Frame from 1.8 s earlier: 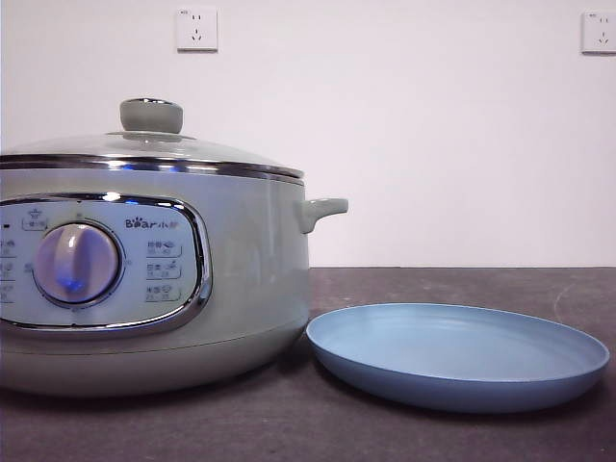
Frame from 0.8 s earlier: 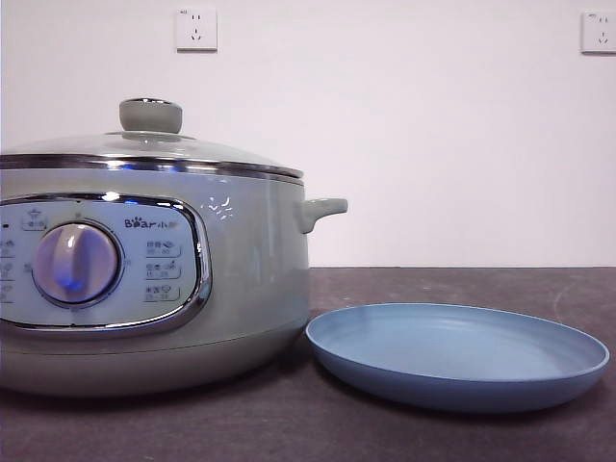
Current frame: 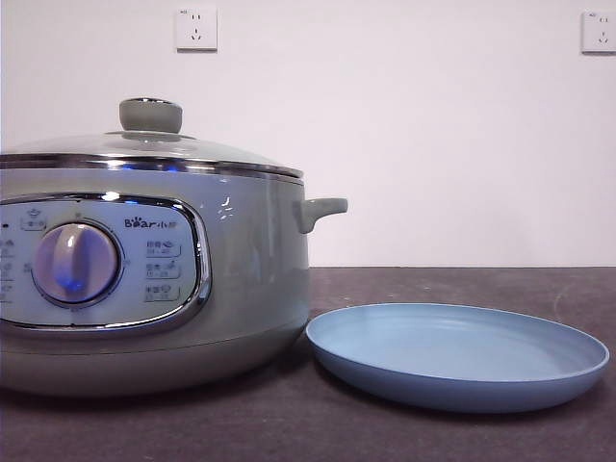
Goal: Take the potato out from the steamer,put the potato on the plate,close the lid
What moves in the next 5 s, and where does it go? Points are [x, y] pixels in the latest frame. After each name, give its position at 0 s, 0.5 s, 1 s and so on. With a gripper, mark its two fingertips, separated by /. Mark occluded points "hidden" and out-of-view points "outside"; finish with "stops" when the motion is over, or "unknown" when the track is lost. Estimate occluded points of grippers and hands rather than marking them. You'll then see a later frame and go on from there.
glass lid with knob: [150, 148] [150, 148] [150, 148] [150, 148] [150, 148] [150, 148] [136, 136] hidden hidden hidden hidden
left gripper: outside outside outside [126, 59]/[181, 33] [137, 111]/[195, 96] [142, 123]/[195, 121] [130, 113]/[179, 117] outside outside outside outside

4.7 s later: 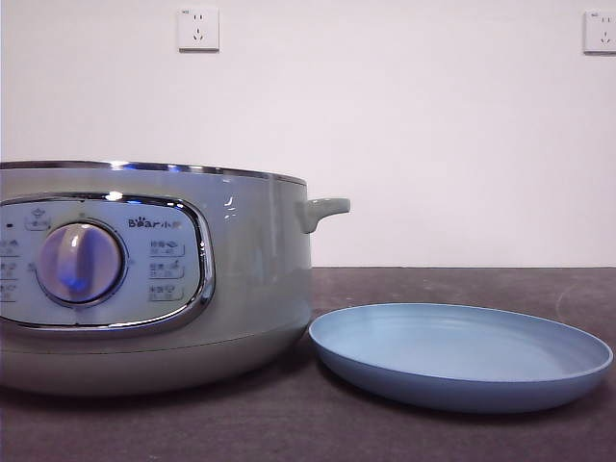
glass lid with knob: hidden hidden hidden hidden hidden hidden hidden hidden hidden [175, 0] [164, 59]
brown potato: hidden hidden hidden hidden hidden [467, 93] [471, 266] [473, 329] stops
right gripper: outside [112, 193]/[204, 204] [128, 200]/[205, 209] outside outside outside [431, 261]/[499, 252] [430, 328]/[500, 316] [416, 237]/[494, 244] outside outside

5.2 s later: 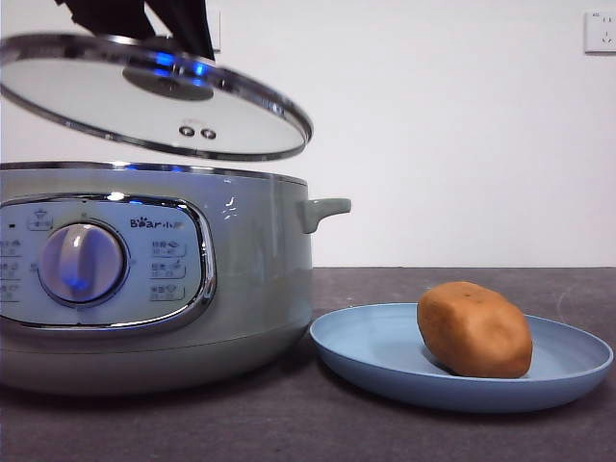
glass lid with knob: [158, 95] [153, 143] stops
left gripper: [158, 61]/[210, 64] [147, 124]/[195, 128] [146, 127]/[194, 131] [148, 127]/[196, 131] [152, 127]/[200, 130] [151, 130]/[203, 131] [159, 105]/[214, 96] outside outside outside outside

